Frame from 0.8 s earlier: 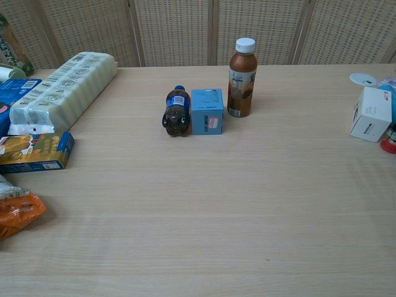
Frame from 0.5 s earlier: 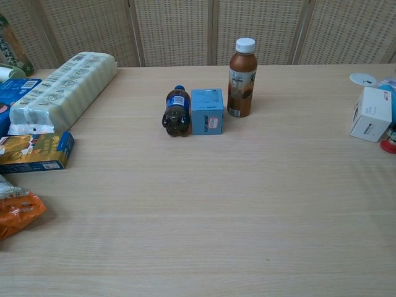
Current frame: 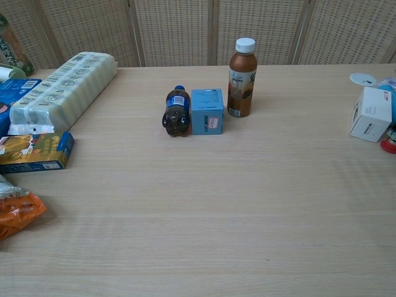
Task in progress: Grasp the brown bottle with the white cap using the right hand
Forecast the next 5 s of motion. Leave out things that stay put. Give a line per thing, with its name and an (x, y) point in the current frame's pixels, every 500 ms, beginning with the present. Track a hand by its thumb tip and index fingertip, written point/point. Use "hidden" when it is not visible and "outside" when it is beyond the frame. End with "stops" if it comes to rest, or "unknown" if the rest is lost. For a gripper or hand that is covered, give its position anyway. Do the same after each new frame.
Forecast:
five-fingered robot hand: outside (301, 94)/(301, 35) (269, 83)/(276, 34) (249, 80)/(258, 41) (238, 88)/(249, 52) (231, 97)/(243, 62) (242, 113)/(251, 76) (242, 85)/(251, 52) (239, 88)/(249, 58) (253, 95)/(262, 63) (254, 92)/(262, 61)

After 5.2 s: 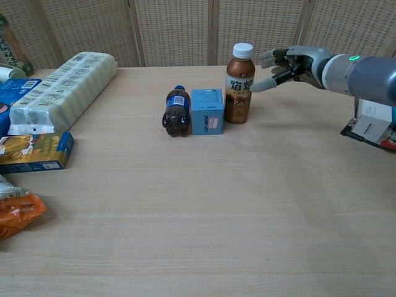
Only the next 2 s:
brown bottle with white cap: (239, 85) (239, 87) (237, 92) (237, 93) (239, 98)
five-fingered robot hand: (251, 88)/(259, 58) (233, 99)/(244, 66) (245, 105)/(254, 73) (228, 95)/(240, 65) (215, 97)/(235, 74)

